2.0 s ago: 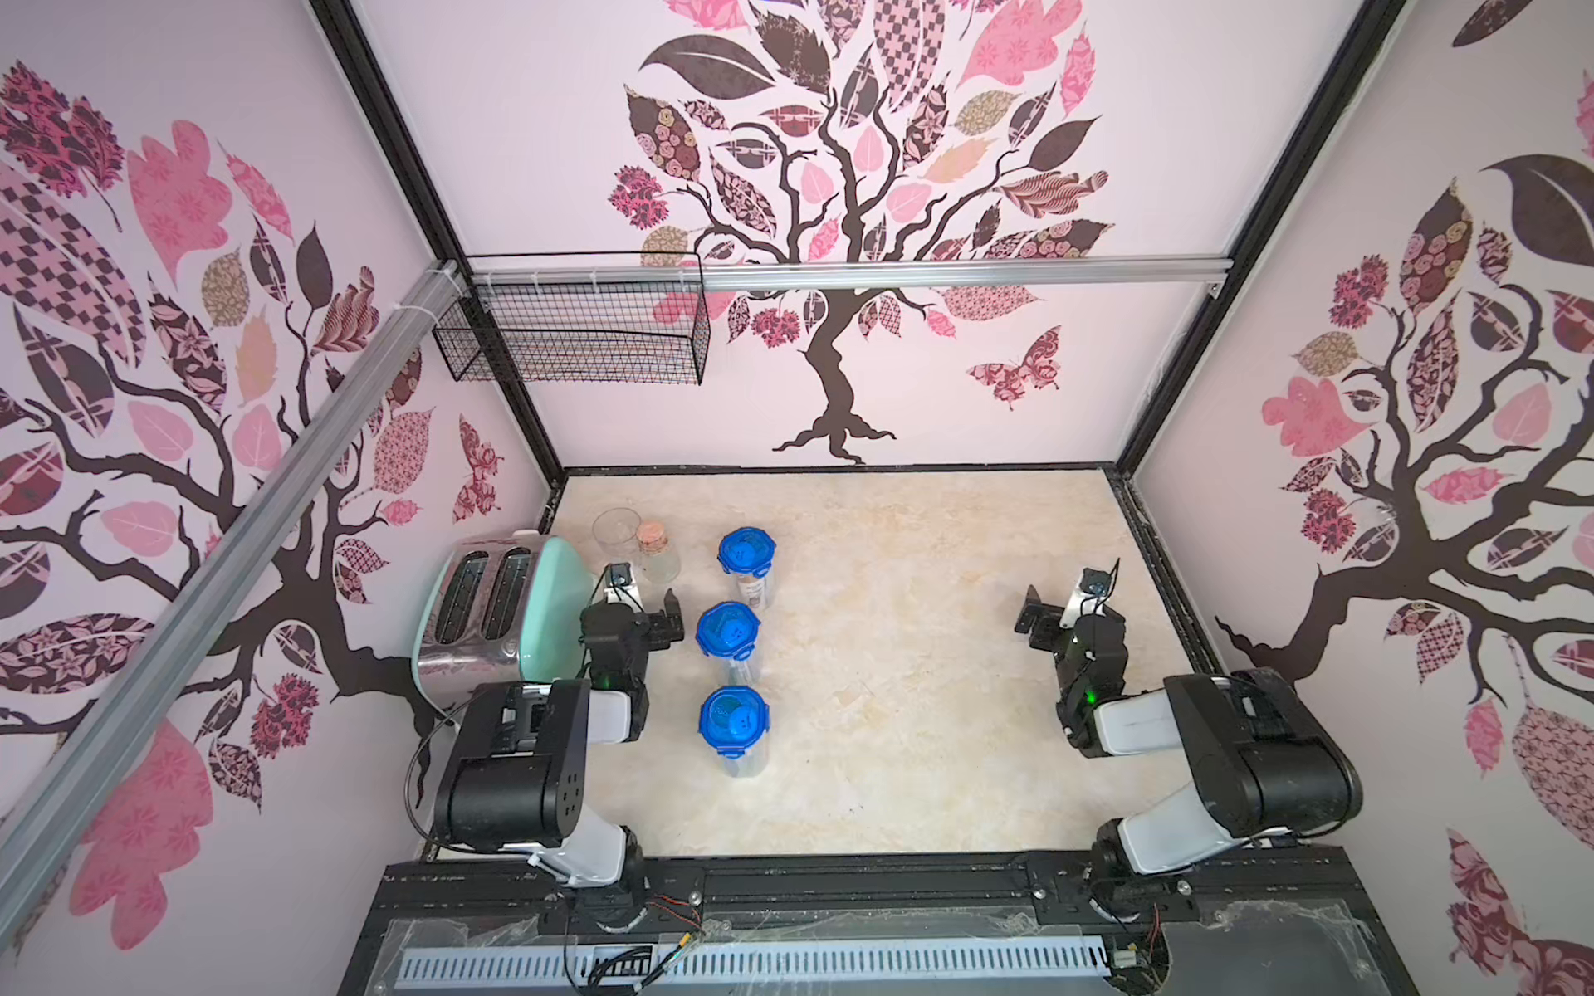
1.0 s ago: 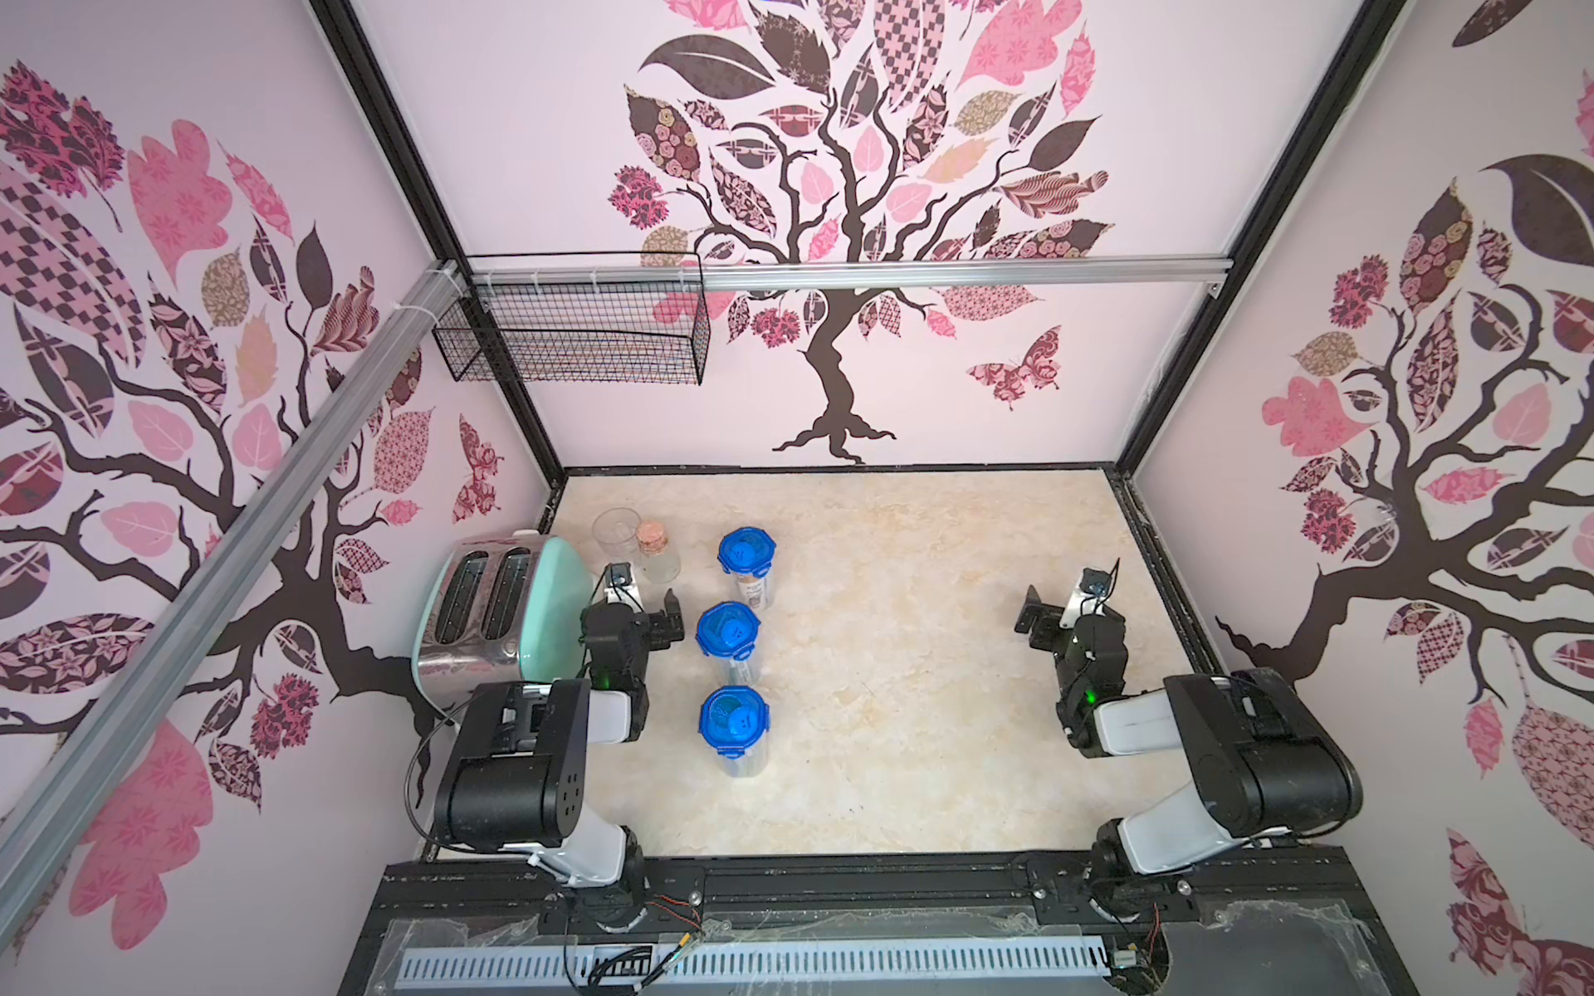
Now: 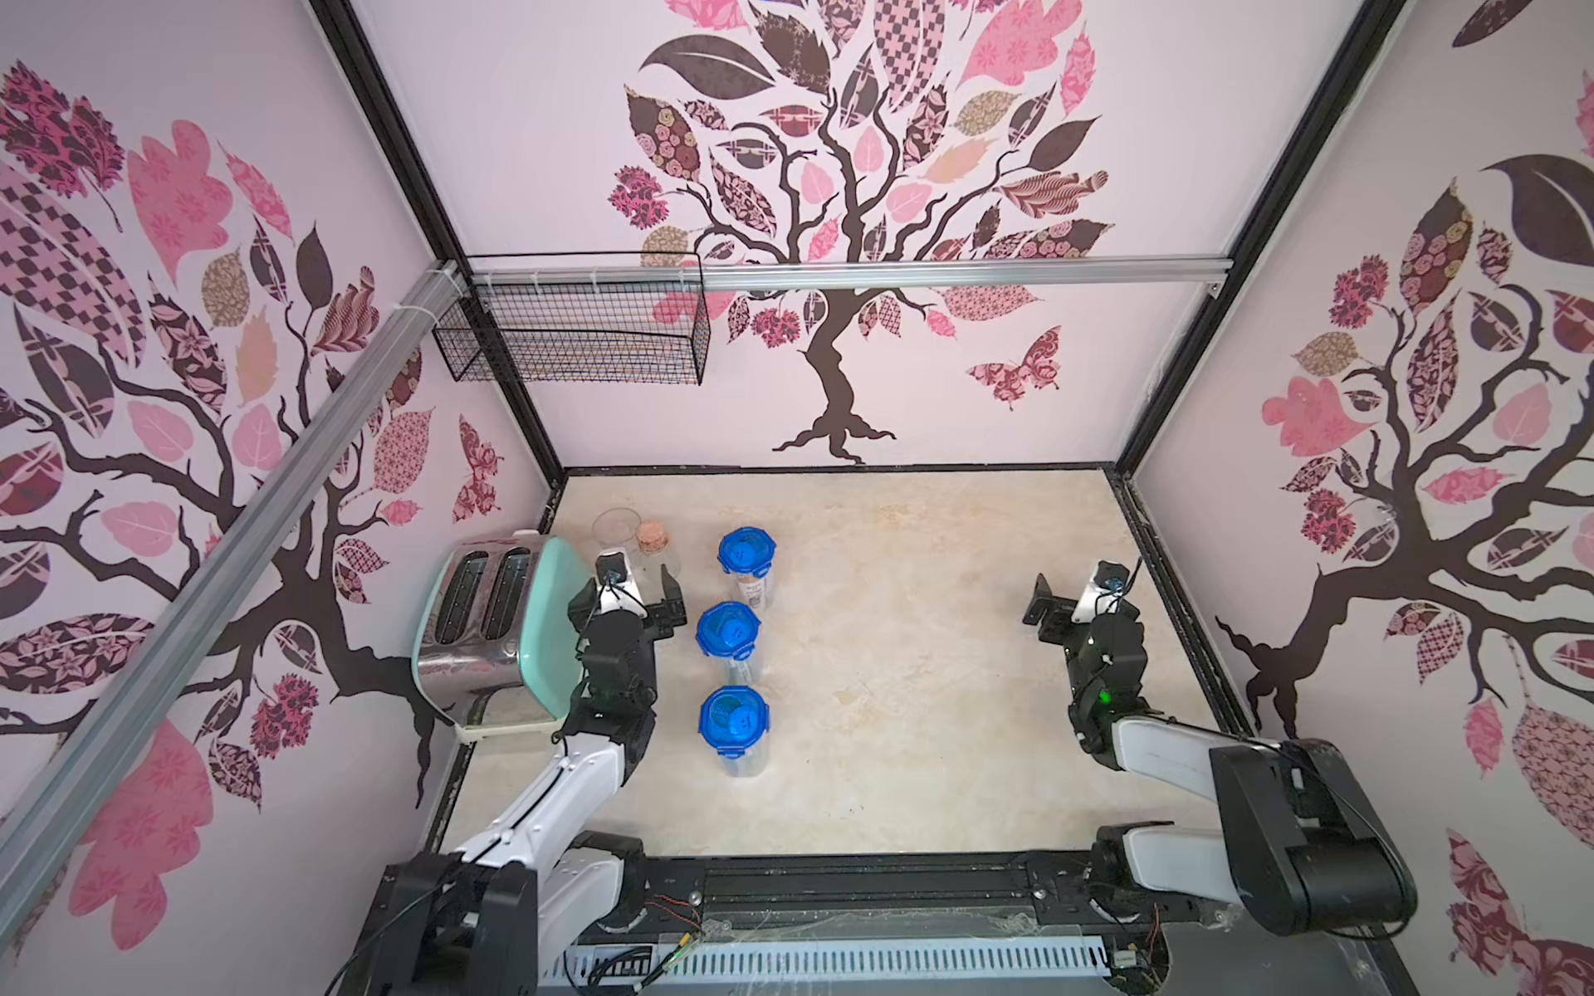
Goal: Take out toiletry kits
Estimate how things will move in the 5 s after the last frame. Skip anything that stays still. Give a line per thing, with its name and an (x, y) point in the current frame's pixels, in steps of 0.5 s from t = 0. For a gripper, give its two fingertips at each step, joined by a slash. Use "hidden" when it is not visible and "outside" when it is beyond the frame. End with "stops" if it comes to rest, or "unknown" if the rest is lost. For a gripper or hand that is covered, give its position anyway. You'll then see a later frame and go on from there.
robot's left gripper: (598, 578)/(665, 566) (584, 530)/(657, 505) (517, 671)/(598, 641) (508, 698)/(588, 665) stops
robot's right gripper: (1039, 577)/(1102, 589) (1088, 556)/(1137, 593) (888, 574)/(931, 563) (755, 665)/(805, 625) (723, 700)/(775, 659) (702, 726)/(755, 678) (702, 738)/(753, 686) (697, 742)/(748, 688) (698, 745)/(748, 690) (702, 748)/(749, 693) (733, 745)/(778, 692)

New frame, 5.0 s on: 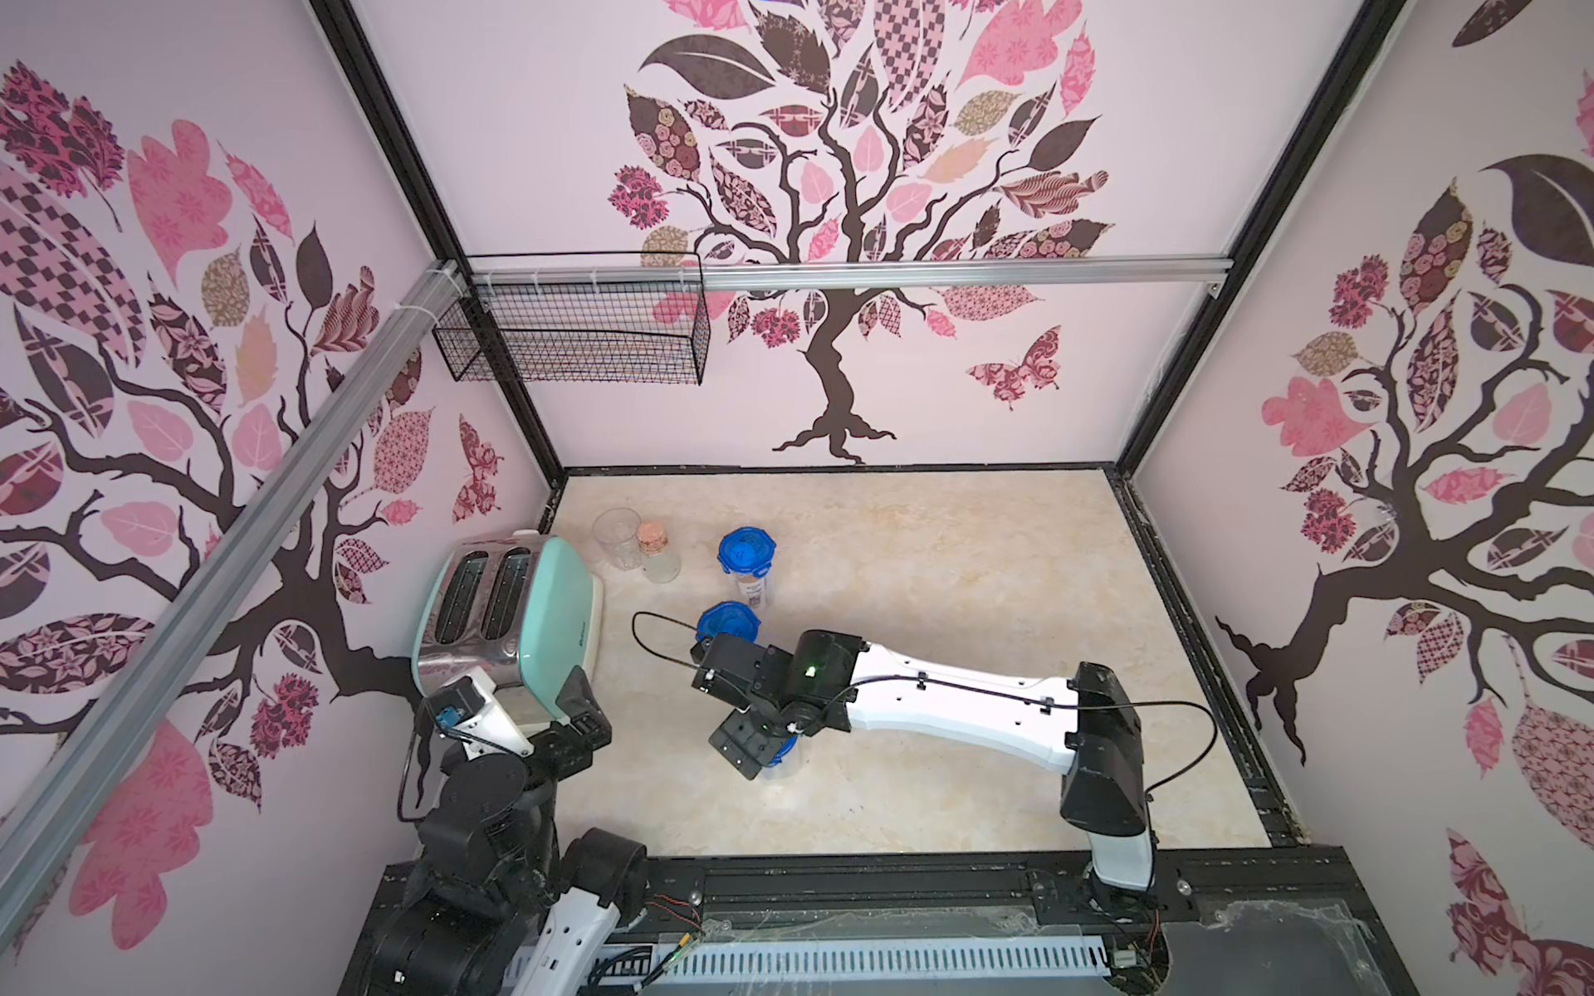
clear container with blue lid: (765, 735) (852, 675) (910, 631) (920, 626) stops
robot's left gripper: (504, 703)/(582, 669) (505, 702)/(584, 670) (510, 700)/(589, 669) (519, 695)/(597, 666) (563, 665)/(638, 650) (743, 592)/(787, 595) (845, 575)/(881, 580) (859, 581)/(892, 587) (858, 589)/(891, 595) (876, 592)/(900, 596) (893, 604)/(916, 607)
robot's right gripper: (733, 745)/(778, 692) (839, 655)/(891, 631) (888, 612)/(942, 601) (893, 609)/(950, 598) (891, 595)/(950, 583) (952, 592)/(1017, 587) (953, 648)/(1009, 649) (946, 641)/(1002, 642) (954, 631)/(1015, 635) (942, 649)/(994, 651) (913, 659)/(946, 657)

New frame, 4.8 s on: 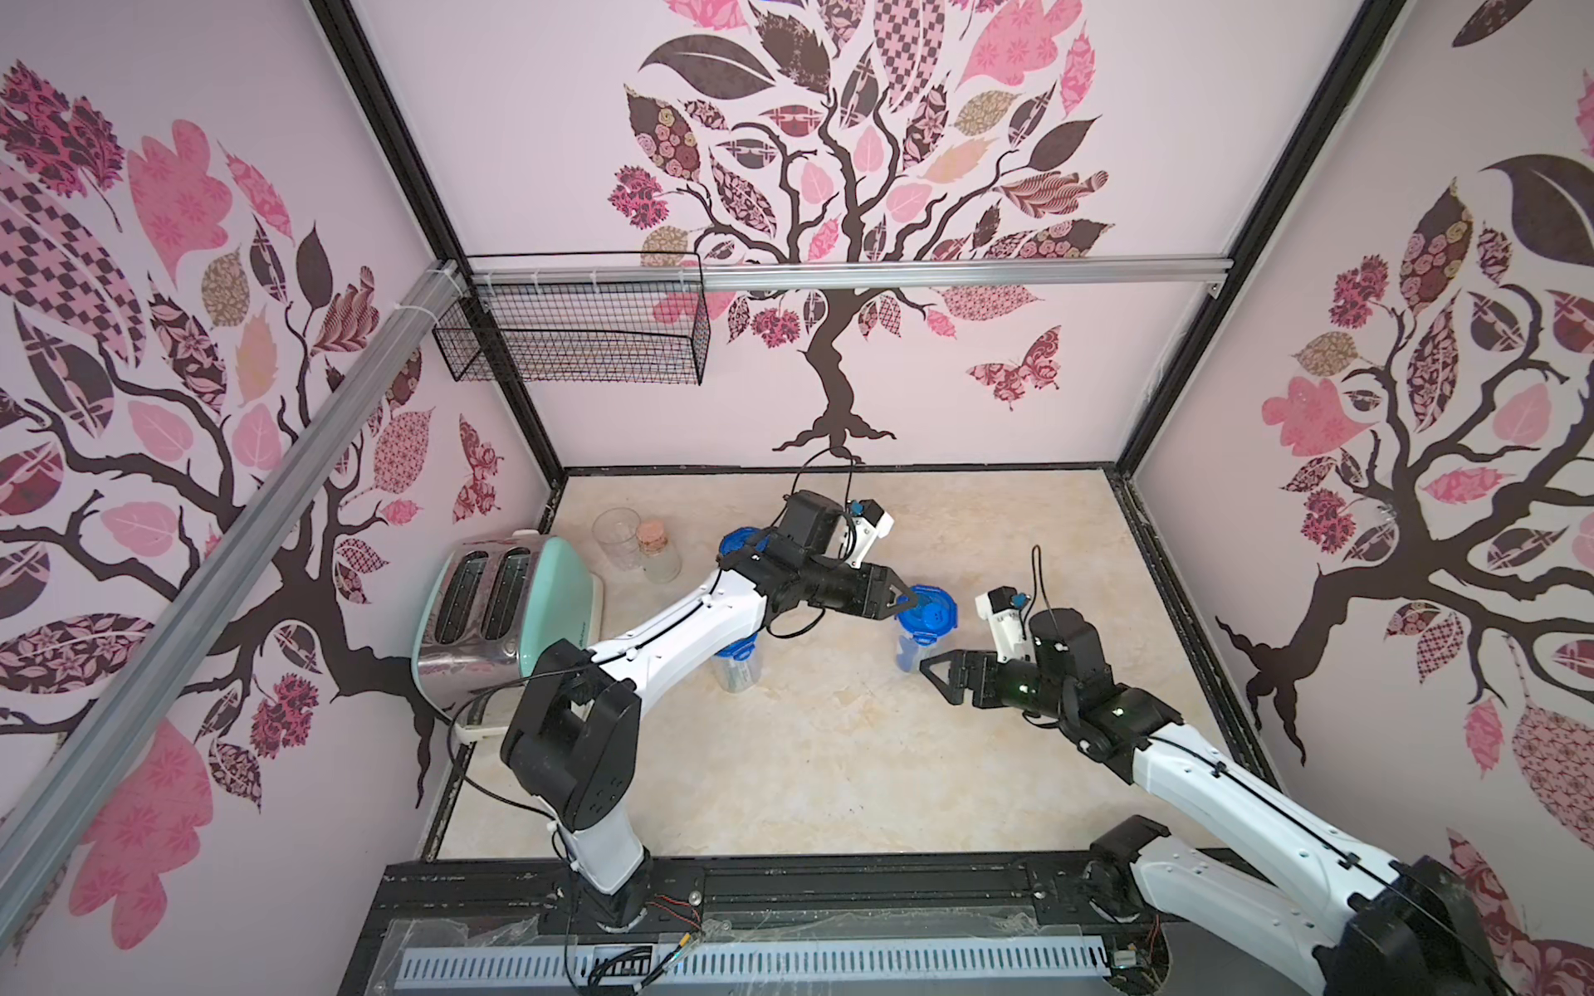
robot's left gripper: (894, 595)/(915, 599) (890, 611)/(919, 615) (895, 612)/(925, 615) (900, 611)/(925, 615) (891, 607)/(918, 610) (933, 575)/(934, 575) (941, 603)/(941, 602) stops
robot's right gripper: (921, 665)/(960, 665) (908, 663)/(936, 660) (909, 661)/(930, 657) (911, 652)/(929, 647) (913, 656)/(930, 650) (921, 668)/(936, 662) (920, 671)/(935, 666) (916, 666)/(931, 661) (912, 655)/(926, 649) stops

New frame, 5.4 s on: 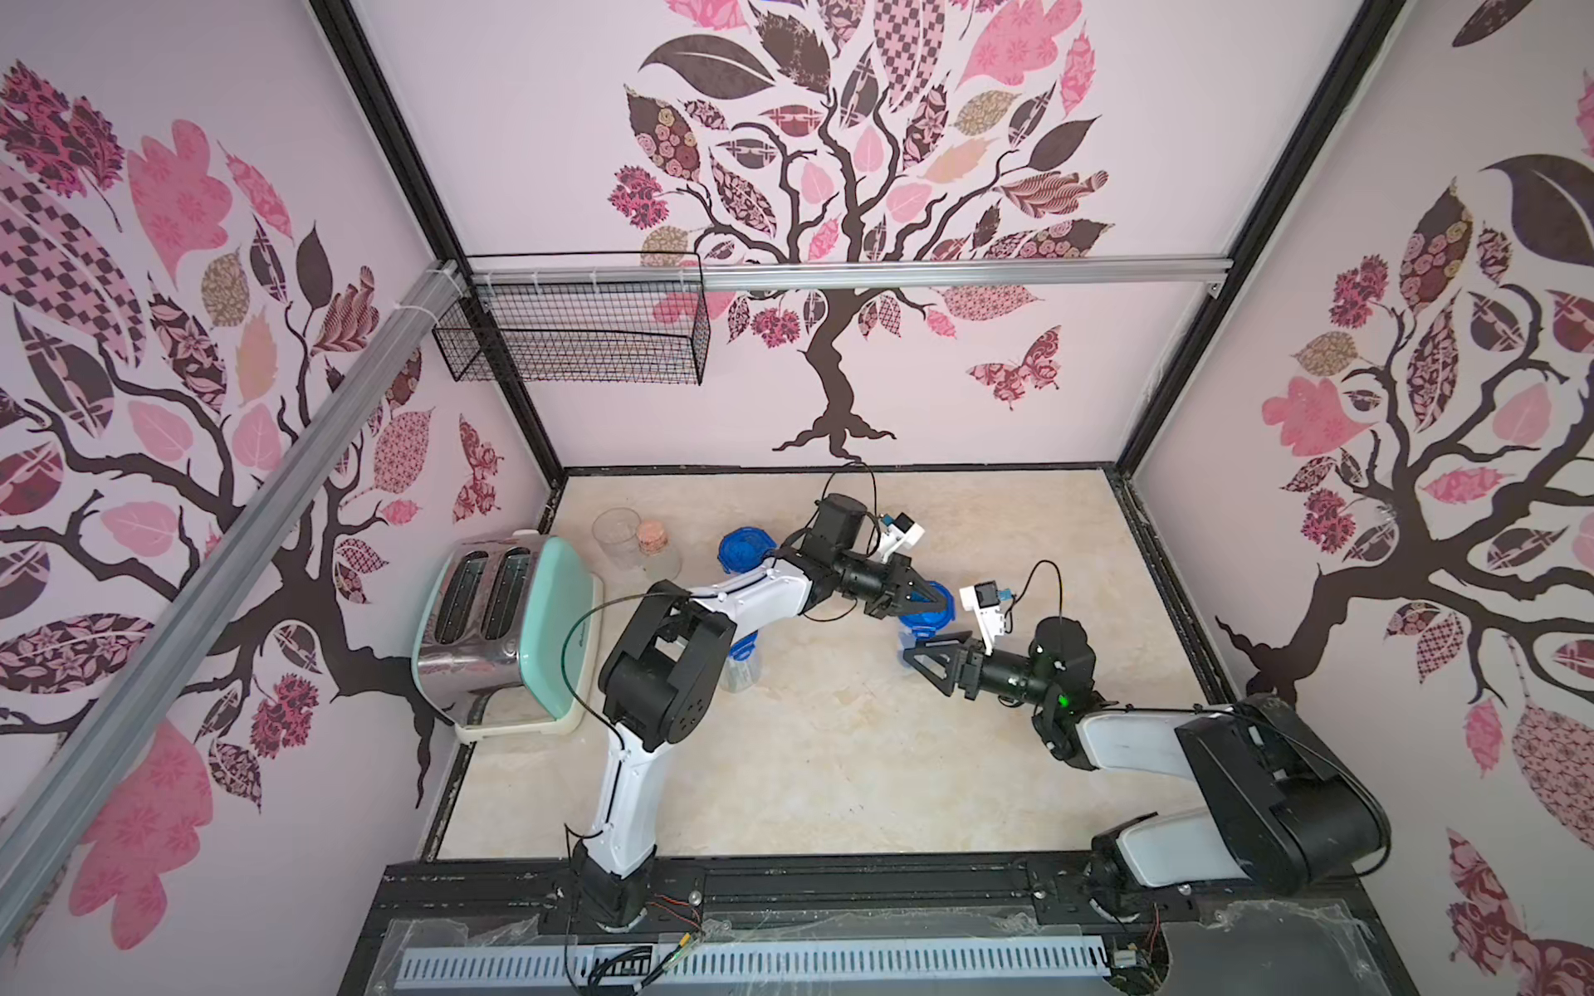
robot's left gripper: (941, 603)/(941, 603) (944, 606)/(945, 605) (946, 604)/(947, 604) (949, 600)/(950, 600) (933, 578)/(945, 575) (883, 591)/(904, 586) (892, 596)/(912, 591) (893, 598)/(913, 594) (896, 594)/(914, 590) (879, 586)/(899, 581) (934, 599)/(945, 597)
robot's right gripper: (905, 653)/(916, 643) (906, 657)/(916, 645) (907, 660)/(913, 647) (910, 663)/(915, 647) (920, 643)/(935, 631) (946, 607)/(972, 612) (937, 620)/(955, 624) (939, 617)/(962, 621) (923, 636)/(940, 639) (919, 649)/(937, 650) (928, 658)/(945, 660)

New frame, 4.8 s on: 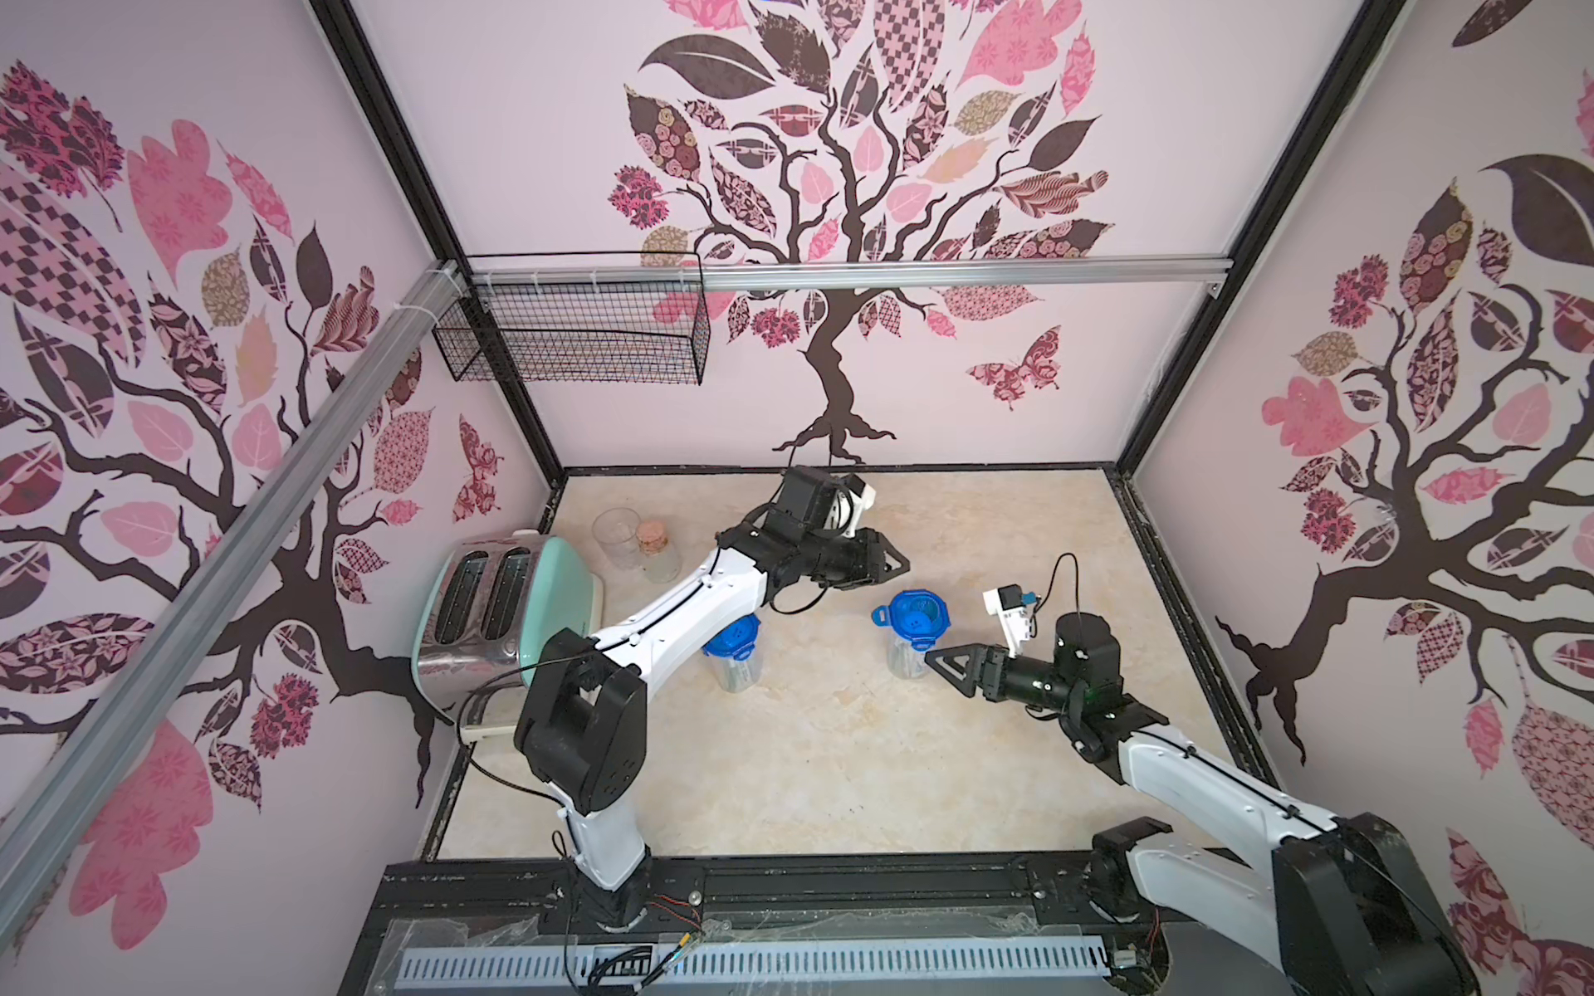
robot's left gripper: (890, 569)/(907, 565) (937, 608)/(944, 607) (932, 606)/(933, 606) (934, 606)/(935, 605) (935, 606)/(936, 606) (935, 606)/(935, 606) (935, 602)/(935, 602) (935, 601)/(935, 601) (935, 601)/(936, 601) (908, 585)/(924, 581) (868, 618)/(888, 614)
robot's right gripper: (926, 656)/(944, 657) (927, 657)/(943, 658) (925, 653)/(938, 653) (923, 651)/(934, 651) (920, 650)/(931, 650) (912, 654)/(922, 652) (898, 664)/(906, 657) (893, 670)/(899, 661) (890, 685)/(893, 668) (904, 680)/(912, 659) (936, 619)/(960, 620)

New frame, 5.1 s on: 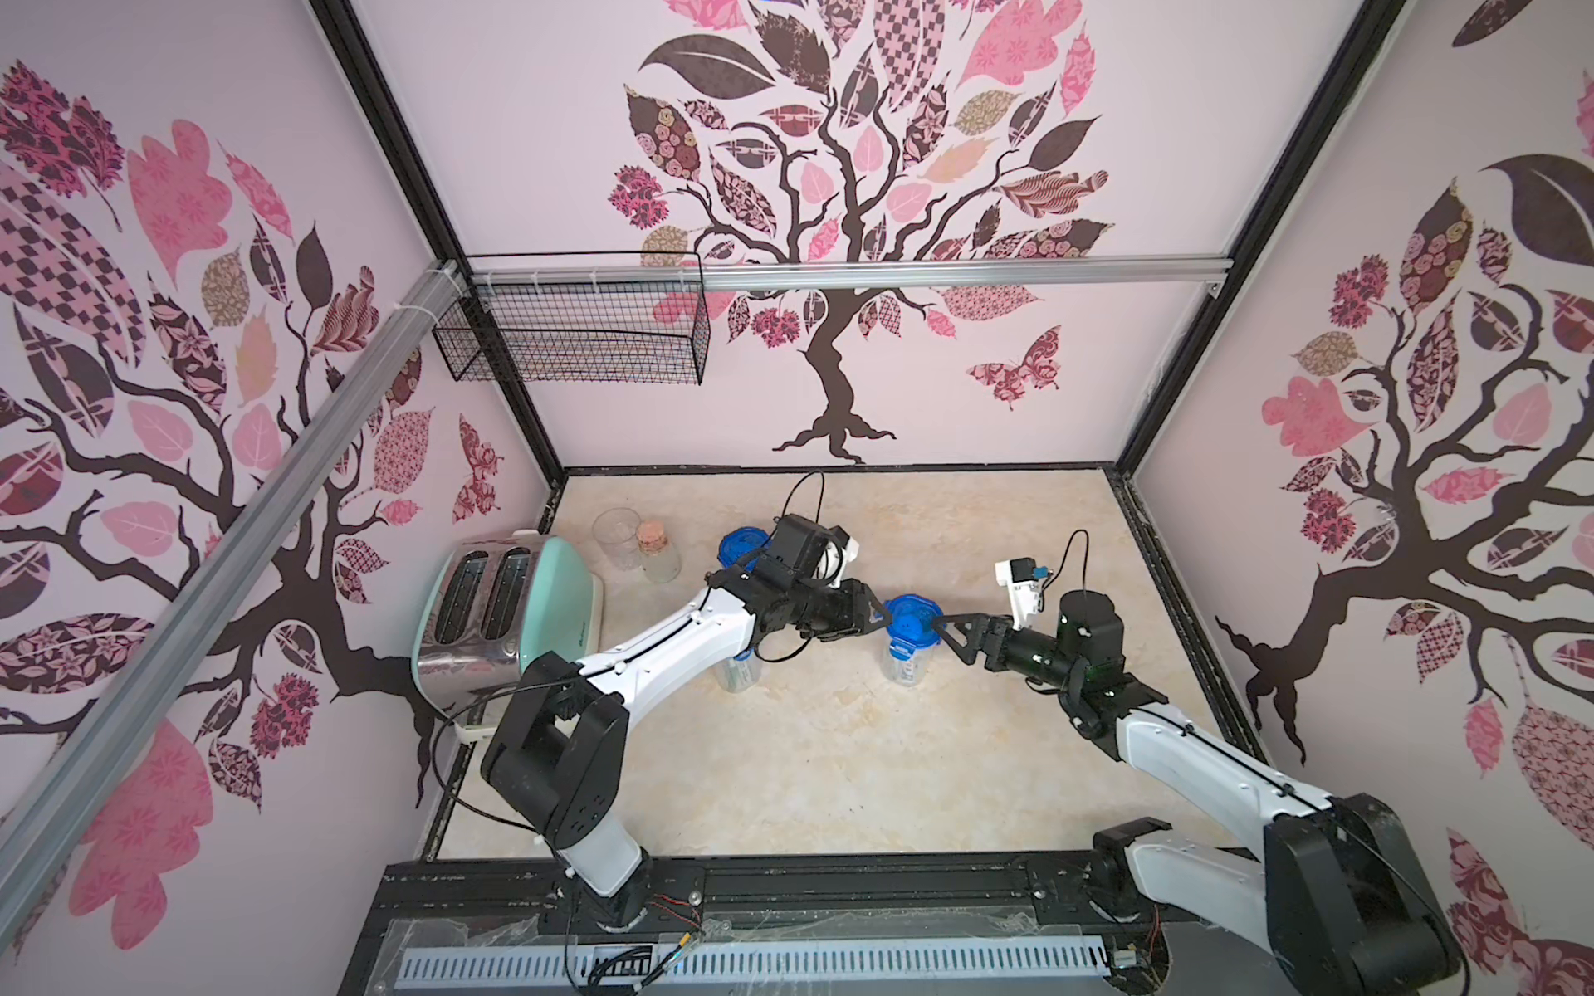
robot's left gripper: (869, 622)/(889, 618) (884, 629)/(903, 626) (894, 621)/(911, 619) (871, 608)/(889, 605) (915, 614)/(924, 613) (933, 625)/(936, 624) stops
robot's right gripper: (933, 621)/(956, 622) (924, 648)/(938, 646) (907, 672)/(919, 663) (908, 673)/(921, 664) (907, 673)/(919, 665) (903, 673)/(915, 665) (903, 674)/(915, 665) (902, 670)/(912, 662) (903, 671)/(911, 663) (901, 676)/(909, 666) (899, 686)/(905, 673)

